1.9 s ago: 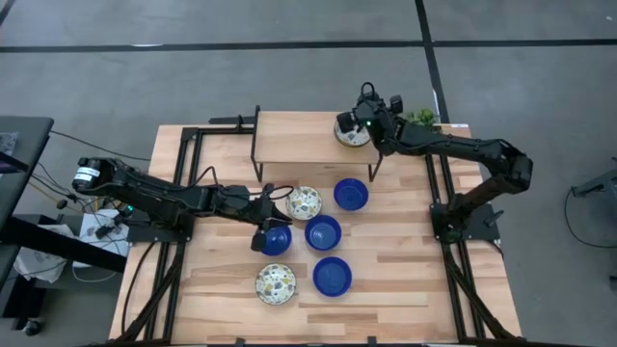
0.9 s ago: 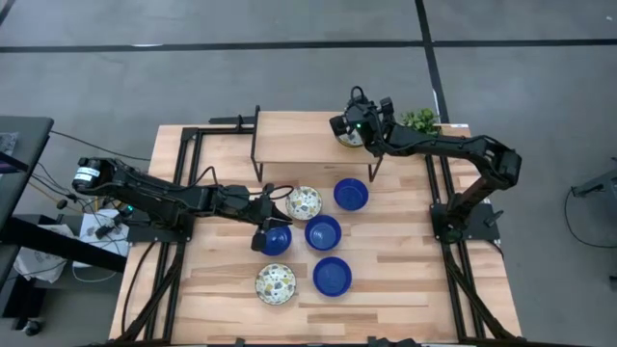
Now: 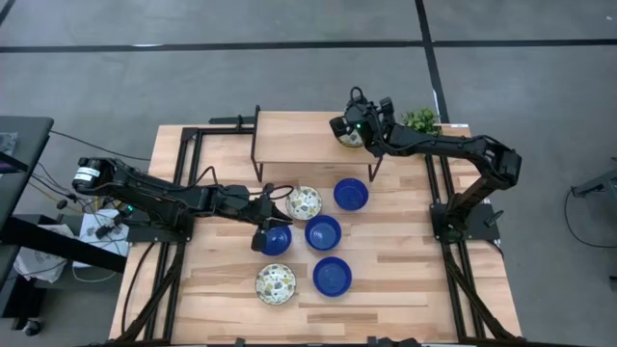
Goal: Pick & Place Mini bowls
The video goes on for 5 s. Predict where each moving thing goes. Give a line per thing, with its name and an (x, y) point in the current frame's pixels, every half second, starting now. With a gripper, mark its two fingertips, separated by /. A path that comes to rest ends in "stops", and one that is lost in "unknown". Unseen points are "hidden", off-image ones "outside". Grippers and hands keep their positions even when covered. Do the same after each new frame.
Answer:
robot's left gripper: (293, 221)/(292, 223) (292, 222)/(292, 224) (291, 225)/(291, 227) (288, 245)/(287, 247) (282, 261)/(282, 263) (284, 263)/(284, 265) (287, 263)/(286, 265) (287, 257)/(287, 260) (291, 243)/(290, 249) (296, 231)/(296, 237) (294, 220)/(294, 226)
robot's right gripper: (351, 103)/(357, 101) (355, 101)/(361, 99) (354, 107)/(360, 105) (345, 153)/(350, 149) (339, 215)/(341, 209) (332, 229)/(332, 222) (318, 220)/(319, 214) (315, 224)/(315, 217) (315, 226)/(316, 220) (318, 243)/(318, 237) (321, 252)/(320, 245)

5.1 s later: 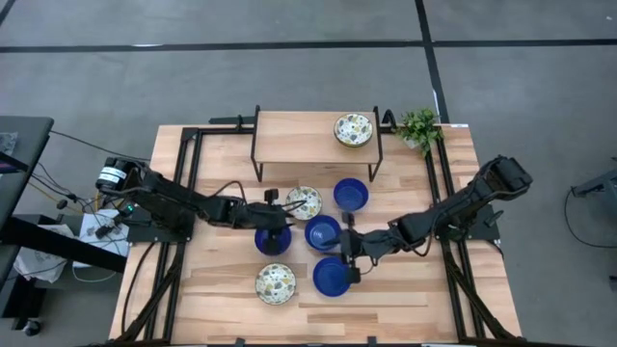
robot's left gripper: (294, 218)/(294, 223) (294, 207)/(294, 212) (291, 215)/(291, 221) (295, 203)/(295, 209) (298, 220)/(297, 226) (297, 218)/(296, 225) (294, 211)/(293, 218) (299, 214)/(298, 221) (297, 214)/(296, 220) (296, 211)/(296, 212) (296, 210)/(296, 211)
robot's right gripper: (321, 253)/(321, 246) (332, 257)/(332, 250) (333, 252)/(333, 246) stops

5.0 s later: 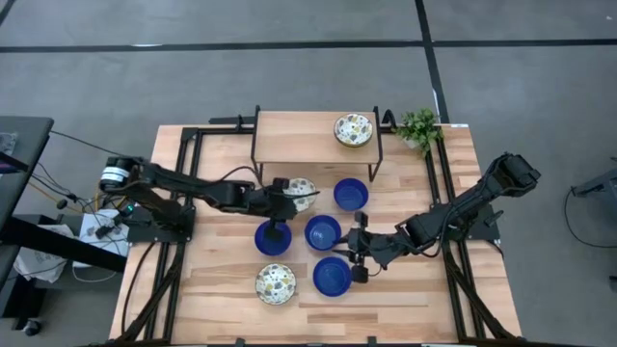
white patterned bowl: (299, 195) (300, 234) (300, 256) (301, 244) (301, 241) (300, 240) (300, 240) (300, 239) stops
robot's left gripper: (296, 211)/(296, 212) (290, 251)/(290, 252) (284, 274)/(283, 275) (294, 258)/(293, 259) (293, 256)/(293, 257) (294, 255)/(294, 256) (294, 255)/(294, 256) stops
robot's right gripper: (332, 250)/(333, 243) (329, 247)/(329, 240) (323, 233)/(325, 227) (321, 233)/(322, 227) (320, 222)/(321, 217) (313, 224)/(314, 218) (308, 222)/(310, 216) (311, 226)/(312, 220) (313, 225)/(314, 220) (312, 221)/(312, 221) (311, 219)/(311, 219)

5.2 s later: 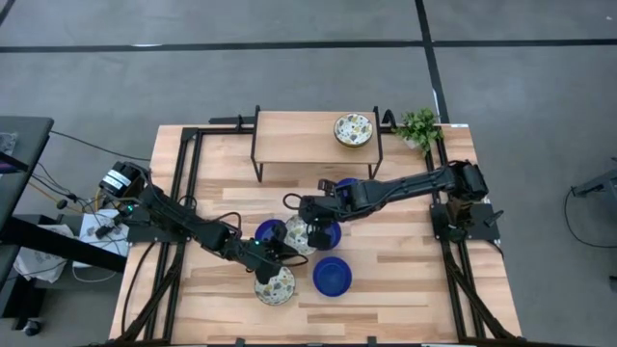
white patterned bowl: (300, 234) (304, 235) (308, 235) (309, 230) (312, 217) (318, 192) (328, 181) stops
robot's left gripper: (297, 253)/(297, 253) (298, 250)/(295, 257) (298, 242)/(296, 248) (295, 239)/(293, 245) (282, 227)/(281, 234) (274, 212)/(274, 220) stops
robot's right gripper: (311, 219)/(311, 219) (312, 221)/(312, 221) (313, 221)/(313, 220) (316, 217)/(316, 217) (320, 202)/(320, 202) (330, 168)/(330, 168) (338, 157)/(338, 157) (337, 165)/(337, 165) stops

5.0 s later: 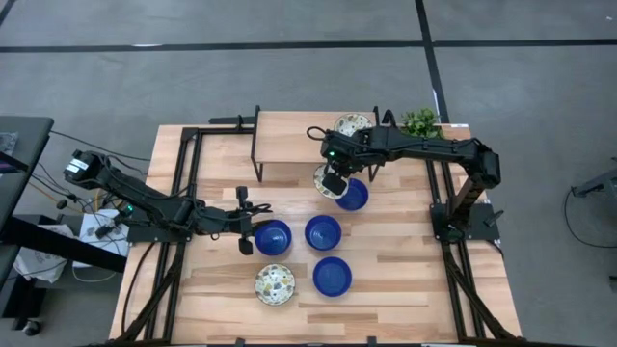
white patterned bowl: (332, 180) (332, 181) (332, 181) (332, 181) (332, 181) (332, 182) (332, 183) (332, 183) (340, 181) (348, 173) (346, 170)
blue bowl: (351, 195) (351, 195) (351, 195) (351, 195) (351, 195) (351, 195) (351, 195) (351, 195) (351, 190) (370, 191) (389, 196)
robot's left gripper: (274, 212)/(274, 219) (274, 212)/(274, 219) (274, 214)/(275, 221) (293, 208)/(292, 214) (309, 190)/(307, 194) (315, 193)/(313, 195) (319, 190)/(317, 192) stops
robot's right gripper: (336, 167)/(336, 167) (336, 168)/(336, 168) (336, 168)/(336, 168) (337, 168)/(337, 168) (337, 168)/(337, 168) (337, 169)/(337, 169) (336, 171)/(336, 171) (336, 171)/(336, 171) (330, 171)/(330, 171) (331, 172)/(331, 171) (339, 185)/(339, 185)

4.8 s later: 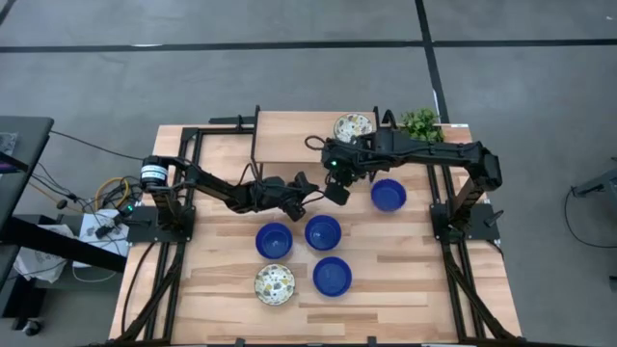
white patterned bowl: (350, 167) (339, 174) (346, 176) (343, 174) (341, 171) stops
robot's left gripper: (319, 188)/(319, 188) (313, 193)/(313, 193) (289, 218)/(289, 218) (287, 219)/(287, 224) stops
robot's right gripper: (336, 176)/(336, 176) (344, 194)/(344, 194) (358, 193)/(358, 193) (351, 192)/(351, 190) (349, 196)/(349, 186) (348, 195)/(348, 186) (346, 186)/(346, 178) stops

